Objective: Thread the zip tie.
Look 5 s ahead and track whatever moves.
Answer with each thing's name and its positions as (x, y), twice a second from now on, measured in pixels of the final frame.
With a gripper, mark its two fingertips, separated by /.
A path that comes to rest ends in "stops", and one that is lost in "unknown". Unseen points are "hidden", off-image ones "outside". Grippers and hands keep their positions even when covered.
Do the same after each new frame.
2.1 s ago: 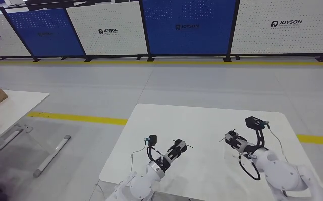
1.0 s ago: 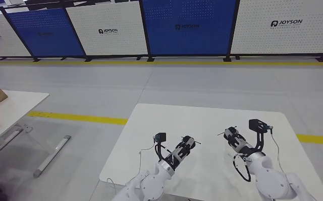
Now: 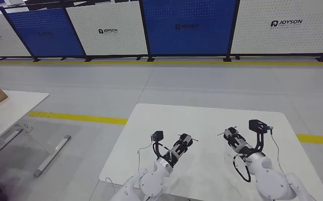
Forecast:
black zip tie: (227, 131) (222, 135) (216, 137) (213, 137) (211, 138) stops
robot's right gripper: (224, 130)/(224, 130) (216, 136)/(216, 136) (212, 136)/(212, 137) (210, 135)/(210, 135) (207, 137)/(207, 137) stops

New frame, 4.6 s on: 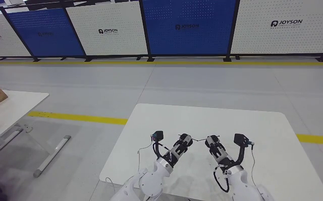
black zip tie: (209, 138) (209, 138) (210, 139) (207, 139) (205, 139) (204, 139) (202, 139) (206, 138) (207, 139) (205, 139) (206, 143)
robot's right gripper: (206, 137)/(207, 137) (205, 137)/(205, 137) (207, 137)/(207, 137) (205, 137)/(205, 137) (202, 138)/(203, 138) (202, 137)/(203, 137) (199, 138)/(199, 138) (204, 136)/(204, 137) (205, 137)/(205, 137) (200, 136)/(208, 139) (198, 141)/(210, 146)

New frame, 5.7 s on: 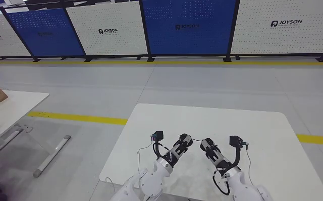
robot's left gripper: (191, 135)/(191, 135) (192, 135)/(192, 135) (192, 136)/(192, 136) (191, 136)/(192, 136) (191, 137)/(194, 138) (193, 138)/(195, 138) (195, 138)/(195, 138) (196, 140)/(196, 140) (193, 138)/(194, 138) stops

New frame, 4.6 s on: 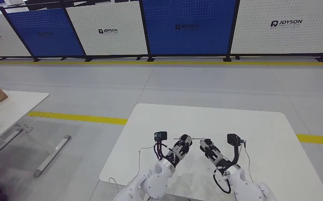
robot's left gripper: (191, 136)/(192, 136) (192, 137)/(192, 137) (194, 137)/(194, 137) (194, 137)/(195, 137) (193, 136)/(194, 136) (195, 137)/(196, 137) (197, 138)/(197, 138) (196, 138)/(196, 138) (191, 137)/(199, 137) (195, 136)/(195, 136) (195, 136)/(195, 136)

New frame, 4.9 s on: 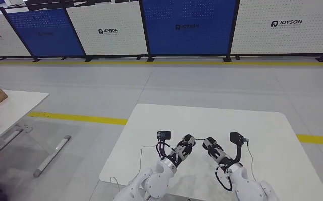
black zip tie: (191, 139) (187, 134) (186, 134) (187, 134) (187, 134) (188, 134) (189, 135) (189, 135) (190, 136) stops
black zip tie: (204, 139) (201, 133) (200, 132) (201, 132) (201, 132) (202, 132) (203, 133) (204, 134) (205, 134) (206, 135) (208, 136)
robot's left gripper: (195, 136)/(195, 136) (190, 131)/(191, 131) (189, 130)/(190, 130) (189, 129)/(189, 129) (190, 130)/(191, 130) (191, 130)/(191, 130) (193, 131)/(193, 131) (192, 132)/(192, 132) (193, 132)/(193, 132) (194, 133)/(194, 132) (197, 134)/(197, 134)
robot's right gripper: (203, 139)/(203, 139) (199, 140)/(210, 144) (202, 139)/(217, 146) (199, 142)/(216, 145) (197, 145)/(219, 144) (196, 144)/(215, 144) (194, 144)/(214, 144) (197, 141)/(219, 142) (196, 142)/(219, 142) (196, 141)/(217, 141) (195, 141)/(208, 140)

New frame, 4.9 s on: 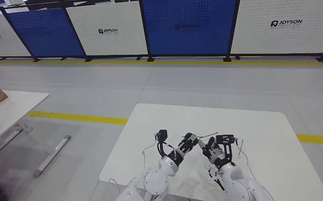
robot's right gripper: (196, 141)/(209, 140) (195, 140)/(206, 139) (194, 142)/(204, 140) (196, 139)/(202, 139) (196, 139)/(200, 138) (198, 139)/(198, 139) (196, 141)/(196, 141) (193, 142)/(202, 141) (197, 141)/(200, 140) (199, 141)/(199, 141) (198, 142)/(198, 142)

